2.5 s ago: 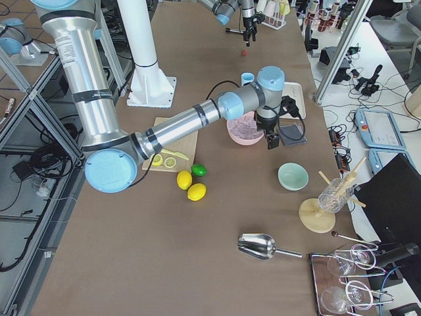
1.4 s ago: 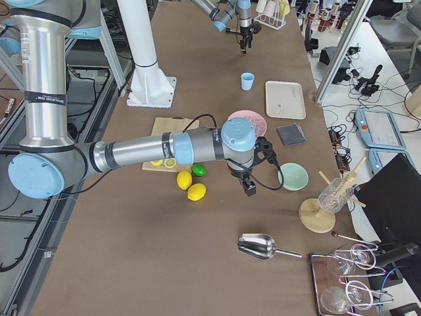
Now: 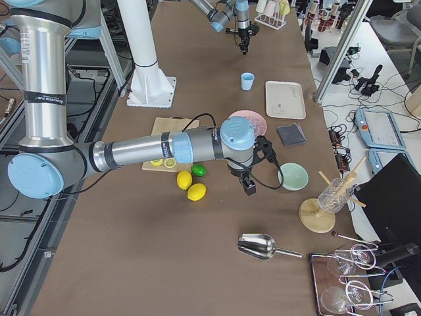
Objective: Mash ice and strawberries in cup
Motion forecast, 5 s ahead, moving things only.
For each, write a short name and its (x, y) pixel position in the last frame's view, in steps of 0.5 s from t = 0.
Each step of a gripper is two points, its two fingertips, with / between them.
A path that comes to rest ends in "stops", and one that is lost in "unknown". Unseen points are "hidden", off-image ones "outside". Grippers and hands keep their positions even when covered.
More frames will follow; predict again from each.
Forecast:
small red strawberry: (243, 53) (247, 52) (248, 56) (247, 64) hidden hidden hidden hidden hidden hidden hidden
robot's left gripper: (246, 53)/(244, 55) (248, 52)/(246, 54) (249, 55)/(248, 56) (247, 64)/(246, 66) (251, 72)/(250, 74) (252, 76)/(251, 78) (250, 76)/(248, 79) (254, 63)/(252, 68) (260, 42)/(260, 48) (258, 32)/(258, 38) (255, 23)/(254, 29)
robot's right gripper: (236, 169)/(247, 190) (235, 172)/(246, 193) (230, 180)/(241, 202) (229, 181)/(239, 203) (228, 182)/(239, 203) (228, 182)/(238, 204) (228, 182)/(238, 203) (228, 182)/(238, 203) (225, 184)/(235, 206) (218, 201)/(226, 223) (218, 205)/(225, 228)

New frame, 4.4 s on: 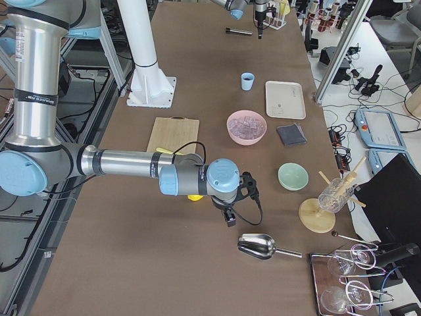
steel muddler with black tip: (239, 32) (239, 32) (239, 32) (239, 32) (239, 32) (239, 32) (239, 32) (239, 32) (239, 32) (241, 31) (255, 25)
robot's left gripper: (259, 33)/(259, 39) (256, 23)/(255, 30) (250, 22)/(250, 29) (249, 26)/(248, 32) (246, 32)/(244, 38) (245, 31)/(243, 37) (244, 32)/(243, 36) (244, 33)/(244, 35) (244, 33)/(243, 35) (245, 33)/(244, 34) (259, 24)/(258, 26)
robot's right gripper: (220, 197)/(228, 220) (217, 205)/(224, 228) (220, 201)/(228, 224) (220, 199)/(228, 222) (221, 198)/(229, 220) (222, 198)/(231, 220) (223, 198)/(232, 220) (224, 195)/(233, 217) stops

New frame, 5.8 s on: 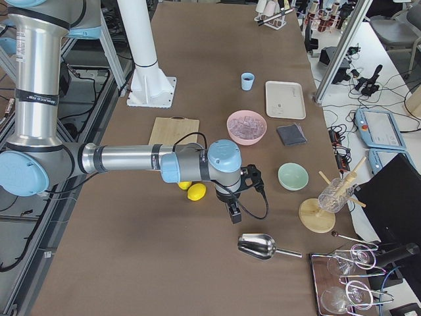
steel muddler with black tip: (276, 16) (271, 30) (267, 43) (263, 48) (261, 52) (258, 56) (254, 62) (253, 63) (253, 64) (254, 63) (256, 63)
robot's left gripper: (282, 16)/(282, 17) (282, 31)/(282, 32) (275, 38)/(274, 39) (267, 47)/(267, 48) (265, 48)/(264, 49) (263, 50)/(262, 51) (259, 55)/(258, 57) (257, 58)/(257, 60) (258, 58)/(257, 59) (262, 51)/(261, 52) (263, 54)/(262, 56)
robot's right gripper: (226, 196)/(234, 219) (231, 197)/(239, 219) (233, 194)/(241, 216) (234, 193)/(242, 215) (233, 193)/(241, 215) (232, 194)/(239, 216) (230, 194)/(238, 216) (227, 196)/(234, 219) (223, 197)/(230, 219) stops

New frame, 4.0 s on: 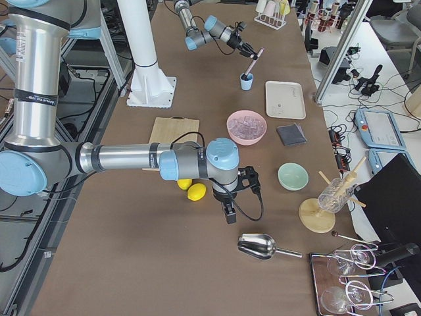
steel muddler with black tip: (253, 64) (254, 63) (256, 63) (258, 62) (261, 59) (262, 53) (257, 39) (253, 26) (245, 26) (237, 35) (236, 36)
robot's left gripper: (258, 58)/(257, 59) (262, 51)/(261, 53) (263, 54)/(262, 56) (261, 57)/(261, 59) (262, 58)/(261, 60) (273, 46)/(272, 47) (278, 25)/(277, 26) (263, 17)/(263, 18) (250, 26)/(250, 27) (242, 35)/(242, 36) (244, 34)/(243, 38)

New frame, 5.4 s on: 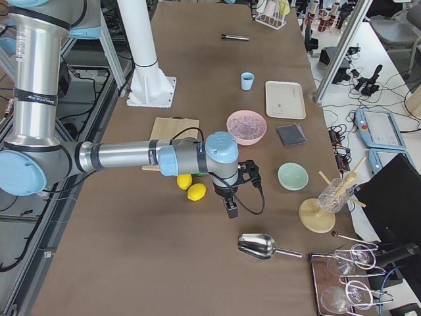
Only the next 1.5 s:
robot's left gripper: (252, 18)/(253, 22) outside outside outside

